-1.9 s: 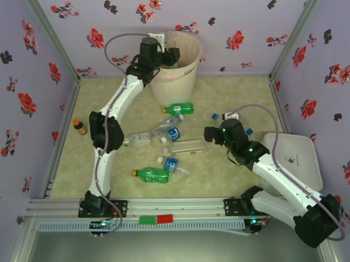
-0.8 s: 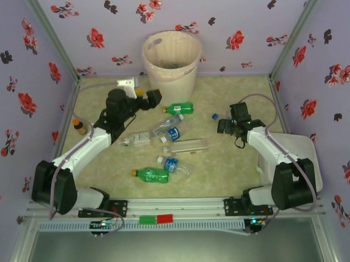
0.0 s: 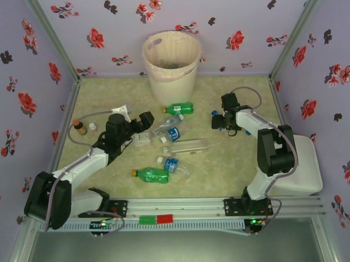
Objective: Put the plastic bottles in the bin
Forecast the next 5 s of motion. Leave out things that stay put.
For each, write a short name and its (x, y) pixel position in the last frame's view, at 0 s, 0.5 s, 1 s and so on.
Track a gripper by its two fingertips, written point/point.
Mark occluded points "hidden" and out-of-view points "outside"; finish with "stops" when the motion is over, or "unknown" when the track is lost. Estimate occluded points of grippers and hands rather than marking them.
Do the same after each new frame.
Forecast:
clear bottle with blue cap: (221, 124) (219, 124) (218, 121) (209, 101) (195, 69) (183, 44) hidden hidden hidden hidden hidden
robot's left gripper: (136, 119)/(150, 112) (137, 118)/(150, 112) (136, 118)/(149, 111) (132, 121)/(145, 113) (123, 125)/(136, 117) (119, 130)/(133, 122) (118, 132)/(131, 124) (117, 134)/(131, 126) (121, 132)/(135, 123) (138, 124)/(153, 118) (141, 115)/(157, 109)
robot's right gripper: (217, 123)/(233, 124) (214, 127)/(228, 129) (215, 127)/(226, 128) (212, 109)/(222, 111) (191, 62)/(200, 64) (169, 46)/(178, 49) (162, 40)/(176, 44) (163, 42)/(180, 45) (184, 68)/(203, 67) (207, 117)/(227, 116) (232, 117)/(251, 117)

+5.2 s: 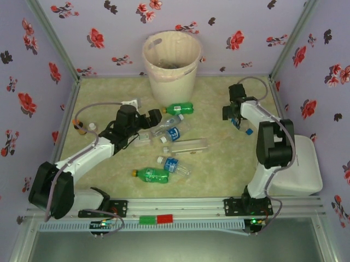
clear bottle with blue cap and blue label: (240, 122) (238, 123) (234, 126) (229, 127) (211, 97) (190, 48) (177, 42) (172, 58) (176, 64) stops
robot's left gripper: (142, 116)/(158, 111) (141, 116)/(157, 111) (140, 116)/(156, 110) (139, 118)/(155, 112) (126, 124)/(142, 117) (120, 126)/(136, 119) (116, 132)/(132, 124) (113, 135)/(130, 128) (114, 137)/(129, 127) (122, 144)/(132, 129) (128, 149)/(133, 131)
robot's right gripper: (230, 114)/(249, 113) (225, 119)/(242, 118) (225, 120)/(238, 119) (224, 120)/(233, 120) (212, 84)/(217, 88) (194, 35)/(198, 38) (176, 31)/(180, 33) (169, 31)/(181, 37) (179, 44)/(196, 47) (189, 98)/(209, 99) (195, 118)/(214, 119)

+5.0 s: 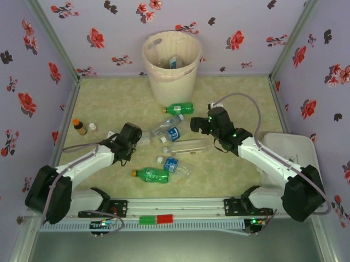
square clear bottle with white label: (137, 139) (137, 139) (138, 141) (134, 135) (134, 93) (152, 42) (172, 32) (181, 52) (186, 63) stops
robot's left gripper: (127, 149)/(133, 131) (136, 146)/(140, 127) (137, 147)/(140, 134) (136, 138)/(139, 127) (134, 97)/(142, 91) (150, 43)/(160, 41) (173, 37)/(183, 36) (169, 45)/(186, 42) (153, 58)/(170, 56) (117, 111)/(134, 104) (103, 132)/(115, 118)
robot's right gripper: (195, 118)/(214, 119) (199, 117)/(219, 117) (199, 118)/(219, 119) (198, 118)/(218, 119) (197, 117)/(216, 117) (195, 118)/(214, 118) (196, 119)/(215, 119) (196, 122)/(215, 121) (179, 131)/(196, 126) (140, 164)/(151, 150) (148, 181)/(156, 167)

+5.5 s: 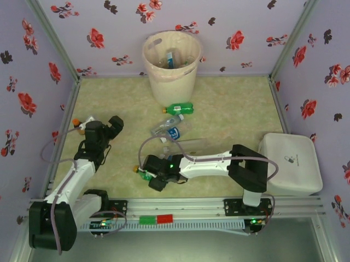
green bottle with yellow cap: (151, 175) (151, 174) (145, 166) (152, 119) (176, 58) (176, 40) (170, 55) (168, 65) stops
robot's left gripper: (104, 132)/(116, 118) (104, 132)/(115, 118) (106, 132)/(117, 119) (110, 132)/(122, 120) (120, 133)/(133, 124) (130, 138)/(144, 132) (130, 139)/(144, 133) (129, 139)/(144, 132) (129, 138)/(143, 130) (137, 136)/(151, 127) (143, 135)/(156, 126)
robot's right gripper: (152, 182)/(158, 170) (152, 181)/(157, 169) (146, 172)/(152, 161) (147, 125)/(157, 119) (169, 63)/(180, 61) (169, 43)/(180, 42) (165, 42)/(181, 42) (168, 45)/(187, 45) (173, 91)/(192, 85) (161, 156)/(178, 146) (169, 171)/(184, 159)

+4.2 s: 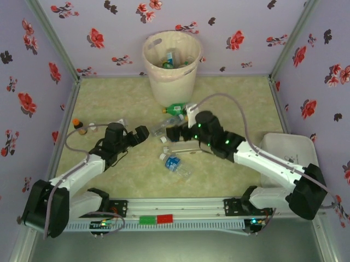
blue-label bottle with white cap: (177, 165) (177, 165) (177, 165) (176, 167) (174, 165) (178, 137) (185, 83) (181, 44) (172, 39) (176, 54) (179, 60)
robot's left gripper: (132, 137)/(145, 129) (141, 135)/(154, 126) (143, 135)/(156, 126) (143, 135)/(156, 126) (143, 135)/(156, 126) (141, 133)/(154, 125) (141, 133)/(154, 125) (140, 135)/(155, 128) (141, 133)/(156, 126) (139, 132)/(154, 125) (140, 127)/(155, 122)
robot's right gripper: (167, 124)/(185, 116) (163, 167)/(179, 156) (172, 173)/(185, 161) (175, 176)/(184, 166) (174, 175)/(181, 166) (174, 148)/(184, 141) (179, 92)/(191, 89) (176, 48)/(187, 47) (165, 45)/(176, 44) (160, 45)/(180, 44) (182, 72)/(203, 67)

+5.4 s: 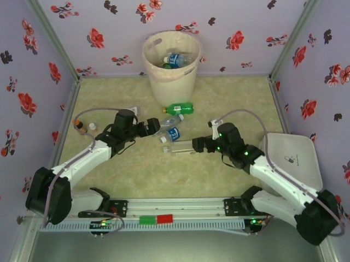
tall clear bottle with white cap: (187, 147) (187, 147) (187, 147) (185, 154) (181, 159) (180, 153) (182, 112) (181, 63) (174, 35) (169, 44) (164, 54)
robot's left gripper: (141, 127)/(157, 122) (145, 127)/(160, 121) (144, 129)/(159, 122) (143, 129)/(158, 123) (141, 130)/(155, 123) (132, 132)/(147, 125) (132, 130)/(148, 124) (133, 131)/(148, 126) (132, 134)/(147, 129) (132, 136)/(148, 131) (141, 131)/(157, 129)
robot's right gripper: (195, 137)/(212, 132) (189, 137)/(206, 131) (181, 145)/(195, 135) (178, 157)/(191, 145) (176, 166)/(185, 153) (176, 162)/(181, 154) (178, 115)/(187, 111) (176, 43)/(185, 43) (167, 32)/(175, 35) (162, 35)/(179, 40) (183, 39)/(203, 42)

